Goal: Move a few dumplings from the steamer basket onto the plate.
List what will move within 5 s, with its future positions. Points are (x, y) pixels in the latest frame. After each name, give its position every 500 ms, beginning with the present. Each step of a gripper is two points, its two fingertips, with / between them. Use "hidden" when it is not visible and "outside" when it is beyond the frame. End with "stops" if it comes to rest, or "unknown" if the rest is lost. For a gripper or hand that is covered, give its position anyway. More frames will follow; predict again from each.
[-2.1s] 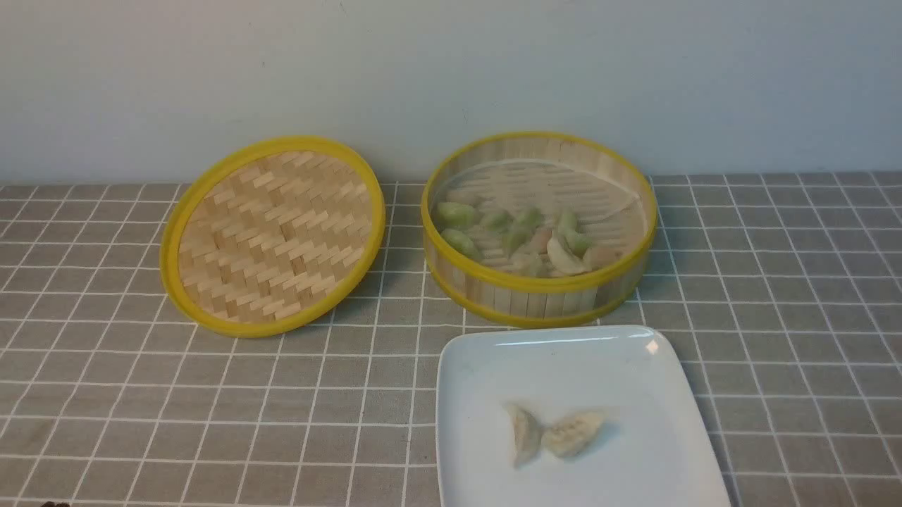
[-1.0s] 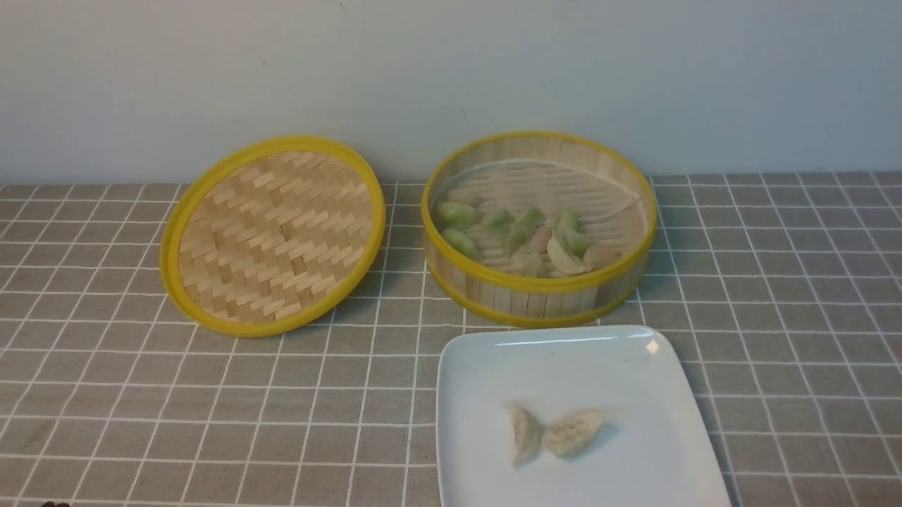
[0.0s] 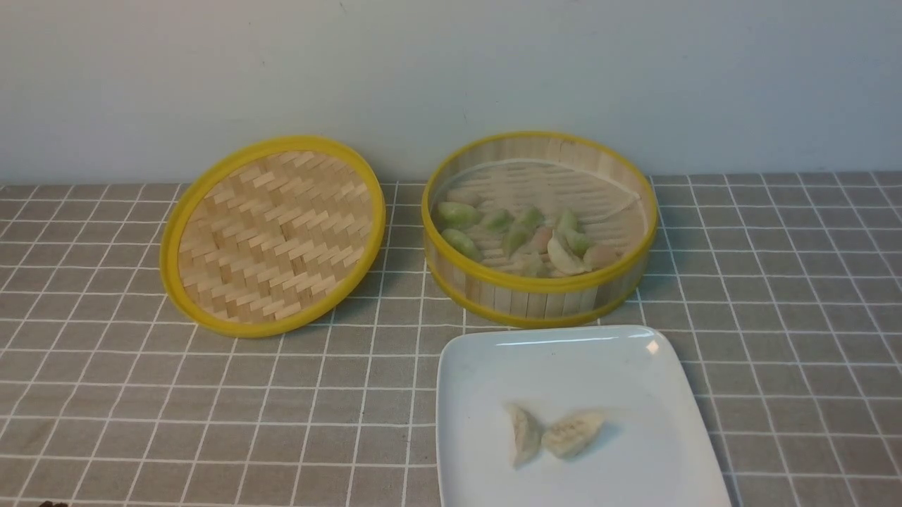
pale green dumpling: (568, 224) (568, 224) (568, 224) (568, 224) (568, 224) (568, 224) (568, 224) (596, 184) (623, 143) (648, 117) hidden
robot's left gripper: outside outside (55, 484)/(55, 484) outside (43, 449)/(43, 449) (45, 450)/(45, 450) (48, 452)/(48, 452) (51, 453)/(51, 453) (35, 439)/(35, 439) (178, 287)/(178, 287) (423, 289)/(423, 289)
robot's right gripper: outside outside outside (787, 98)/(788, 98) (620, 174)/(642, 170) (578, 224)/(613, 217) (561, 238)/(588, 230) (582, 223)/(609, 213) (599, 151)/(629, 141) (649, 201)/(681, 192) (682, 484)/(711, 474)

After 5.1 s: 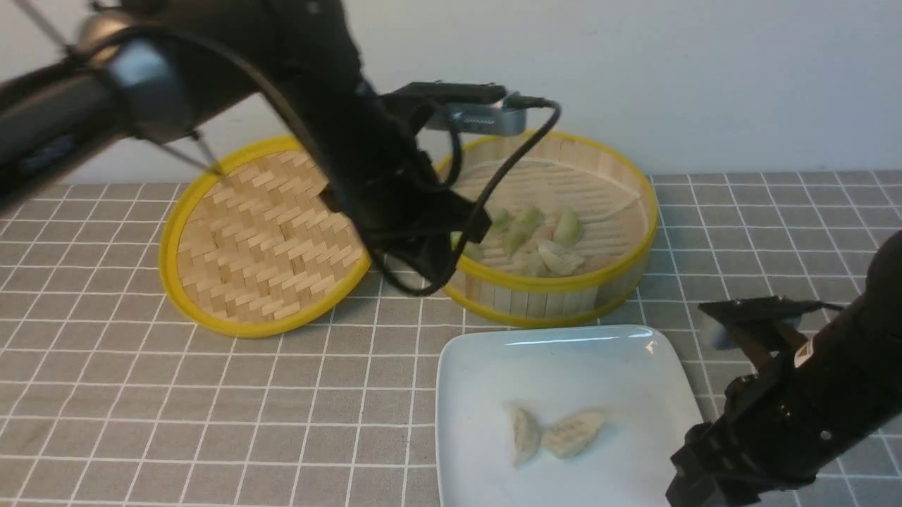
pale green dumpling: (517, 235) (517, 235) (517, 235) (517, 235) hidden hidden hidden hidden hidden (469, 420) (469, 420)
robot's left gripper: (447, 277)/(447, 277) (511, 217)/(511, 217) (510, 211)/(528, 217) (496, 233)/(527, 244) (506, 241)/(514, 245) (510, 204)/(519, 207) (508, 165)/(520, 168) (474, 400)/(484, 405) (458, 408)/(498, 428) (467, 242)/(468, 243) (267, 180)/(267, 180)
robot's right gripper: (681, 500)/(711, 492) (644, 456)/(676, 449) (620, 465)/(668, 455) (621, 467)/(667, 453) (621, 467)/(666, 452) (621, 467)/(666, 452) (621, 475)/(666, 460) (639, 489)/(656, 484) (720, 411)/(722, 410) outside outside

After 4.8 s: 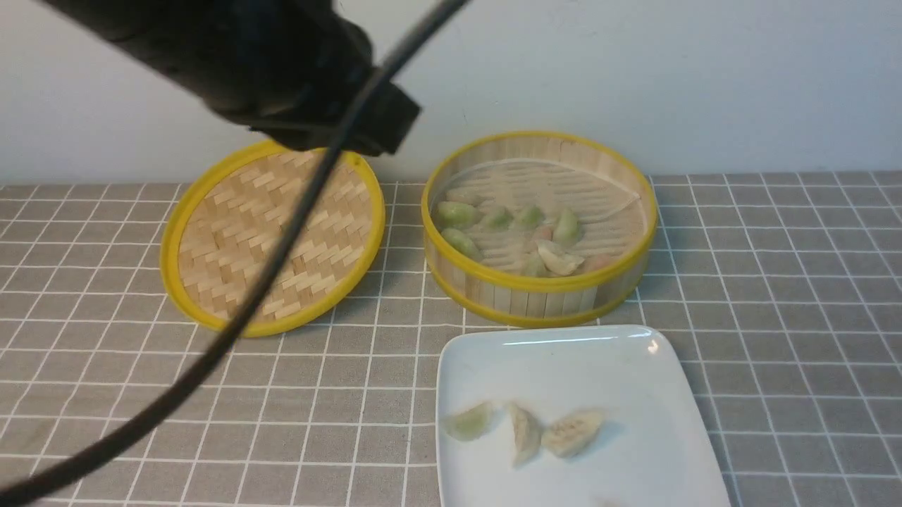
robot's left gripper: (379, 140)/(379, 140) (144, 285)/(144, 285) (118, 404)/(118, 404) (91, 385)/(91, 385) (29, 491)/(29, 491) outside stops

